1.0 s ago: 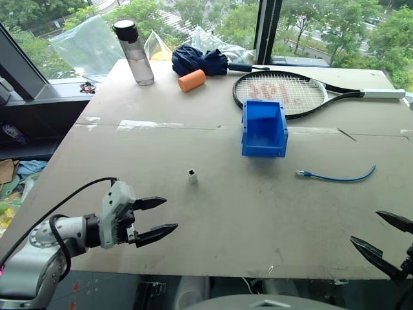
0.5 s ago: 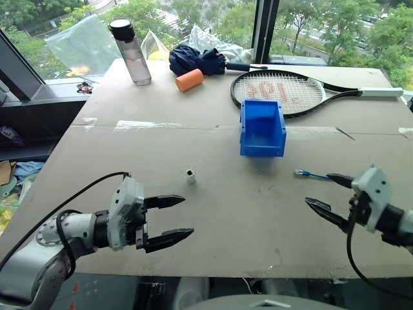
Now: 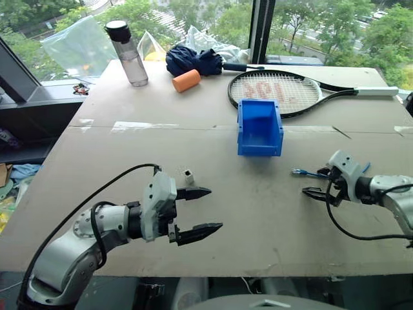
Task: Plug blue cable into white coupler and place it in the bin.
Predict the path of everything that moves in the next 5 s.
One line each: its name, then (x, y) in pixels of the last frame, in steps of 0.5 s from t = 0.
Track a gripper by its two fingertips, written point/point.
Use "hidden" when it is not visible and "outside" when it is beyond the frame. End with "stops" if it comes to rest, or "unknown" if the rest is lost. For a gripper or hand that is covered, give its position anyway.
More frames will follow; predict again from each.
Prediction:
blue network cable: (336, 178) (326, 184) (310, 188) (295, 192) (292, 193) (294, 192) (295, 193) (297, 189) (313, 174) (327, 161) (324, 157)
left gripper: (212, 191)/(223, 224) (216, 190)/(227, 226) (225, 184)/(233, 218) (235, 179)/(239, 210) (249, 185)/(251, 205) (255, 187)/(257, 197) (257, 184)/(258, 199) (261, 187)/(262, 195) (268, 181)/(270, 185) (271, 172)/(273, 178) (252, 164)/(257, 176)
right gripper: (317, 171)/(302, 191) (299, 178)/(297, 182) (299, 188)/(293, 205) (299, 198)/(290, 228) (314, 213)/(293, 242) (315, 216)/(290, 243) (310, 215)/(285, 242) (305, 213)/(281, 236) (289, 186)/(275, 196) (279, 161)/(276, 164) (281, 158)/(278, 161)

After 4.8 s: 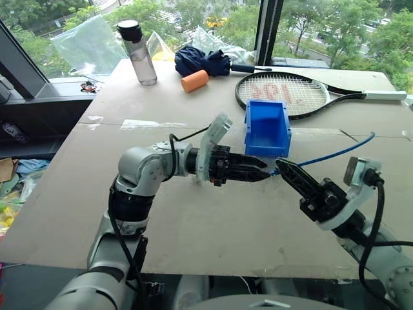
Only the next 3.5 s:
blue network cable: (323, 158) (327, 157) (331, 159) (301, 152) (272, 145) (258, 144) (249, 146) (298, 88)
white coupler: (195, 176) (196, 176) (197, 175) (218, 182) (239, 190) (238, 190) (236, 192) (263, 136)
left gripper: (268, 165)/(270, 175) (229, 162)/(237, 176) (199, 168)/(208, 178) (220, 178)/(225, 188) (241, 187)/(243, 198) (240, 187)/(241, 198) (239, 184)/(240, 200) (219, 164)/(231, 189)
right gripper: (279, 158)/(276, 161) (284, 157)/(281, 160) (289, 159)/(286, 162) (267, 166)/(264, 170) (245, 174)/(241, 179) (236, 177)/(233, 182) (233, 178)/(230, 184) (266, 119)/(265, 123)

